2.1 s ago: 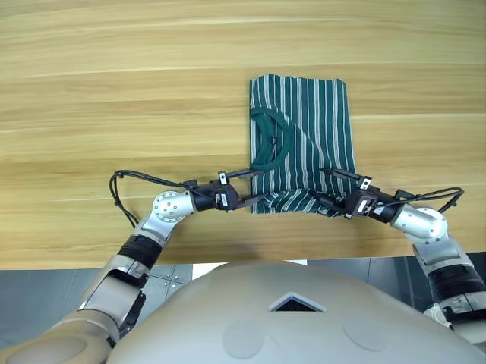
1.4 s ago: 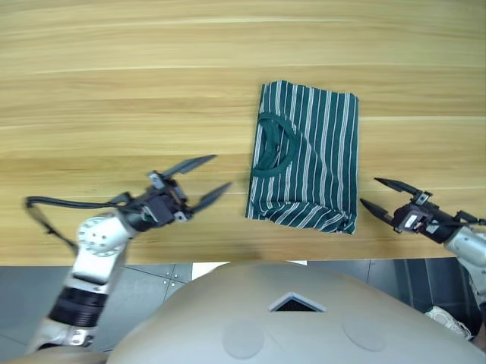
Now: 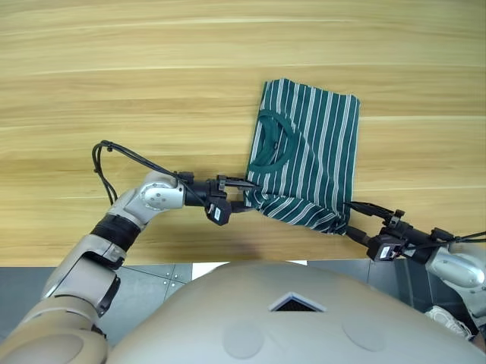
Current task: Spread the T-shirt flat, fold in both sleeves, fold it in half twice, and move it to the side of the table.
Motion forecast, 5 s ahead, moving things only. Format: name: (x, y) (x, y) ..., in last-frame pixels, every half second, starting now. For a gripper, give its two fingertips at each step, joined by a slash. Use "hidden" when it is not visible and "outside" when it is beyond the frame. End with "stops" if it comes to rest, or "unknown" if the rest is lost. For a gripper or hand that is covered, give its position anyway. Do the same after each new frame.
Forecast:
green striped T-shirt: (305, 156) (305, 156) (294, 146) (290, 140) (293, 110) (289, 85) (280, 92) (278, 137) (278, 141) (275, 118) (266, 102)
left gripper: (260, 187)/(256, 207) (264, 190)/(261, 198) (249, 189)/(248, 195) (245, 167)/(247, 172) (250, 96)/(252, 102) (250, 64)/(254, 69) (244, 109)/(246, 114) (241, 185)/(242, 191) (235, 159)/(237, 167) (230, 101)/(233, 109) (215, 71)/(226, 80)
right gripper: (344, 202)/(341, 227) (342, 215)/(340, 223) (338, 195)/(336, 202) (345, 165)/(344, 173) (345, 82)/(341, 89) (339, 51)/(334, 57) (329, 95)/(325, 102) (334, 166)/(332, 174) (339, 152)/(338, 161) (332, 99)/(329, 108) (320, 52)/(308, 67)

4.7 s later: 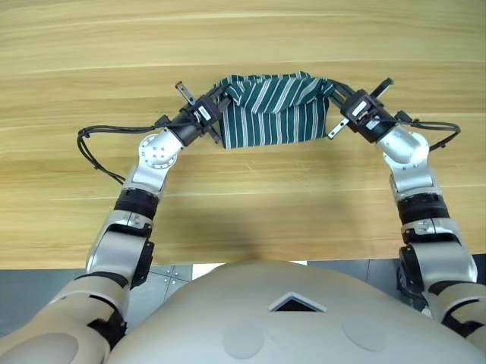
green striped T-shirt: (273, 110) (261, 96) (255, 91) (252, 89) (252, 89) (252, 90) (251, 90) (249, 84) (248, 83) (244, 77) (258, 131)
left gripper: (229, 84)/(233, 91) (205, 62)/(220, 73) (198, 31)/(221, 44) (150, 15)/(177, 22) (110, 67)/(129, 61) (122, 80)/(139, 73) (138, 79)/(156, 75) (148, 78)/(168, 76) (155, 80)/(175, 79) (163, 80)/(183, 80) (184, 97)/(211, 112)
right gripper: (327, 79)/(323, 86) (315, 34)/(298, 55) (296, 27)/(283, 53) (299, 26)/(286, 53) (355, 5)/(326, 15) (336, 59)/(320, 76) (312, 42)/(296, 72) (264, 84)/(259, 105) (257, 91)/(250, 117) (267, 67)/(266, 88) (280, 101)/(269, 129)

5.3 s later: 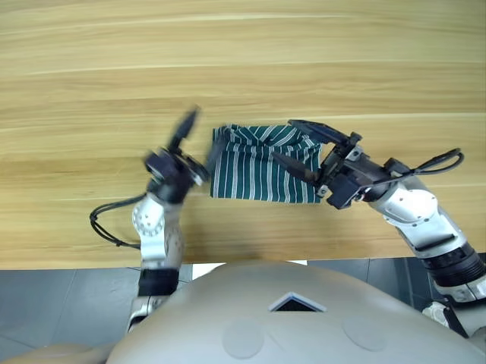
green striped T-shirt: (267, 163) (267, 163) (267, 162) (269, 161) (270, 158) (268, 153) (267, 149) (258, 150) (251, 157) (249, 155) (248, 152)
left gripper: (197, 108)/(227, 132) (277, 179)/(286, 208) (283, 172)/(291, 198) (288, 170)/(295, 193) (289, 168)/(297, 192) (289, 169)/(299, 192) (290, 170)/(300, 192) (280, 168)/(292, 189) (267, 174)/(282, 189) (245, 150)/(263, 164) (220, 118)/(240, 132)
right gripper: (288, 121)/(271, 153) (297, 105)/(282, 135) (276, 125)/(270, 150) (278, 110)/(271, 134) (286, 79)/(275, 102) (283, 81)/(272, 104) (279, 83)/(268, 105) (298, 74)/(281, 104) (273, 119)/(262, 145) (273, 126)/(261, 149) (281, 122)/(268, 145)

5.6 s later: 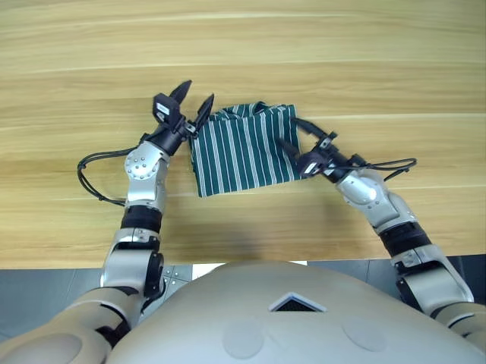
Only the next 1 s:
green striped T-shirt: (247, 149) (245, 143) (388, 106)
left gripper: (191, 80)/(213, 93) (128, 78)/(142, 74) (88, 118)/(100, 107)
right gripper: (292, 118)/(276, 140) (270, 102)/(254, 121) (404, 92)/(388, 107)

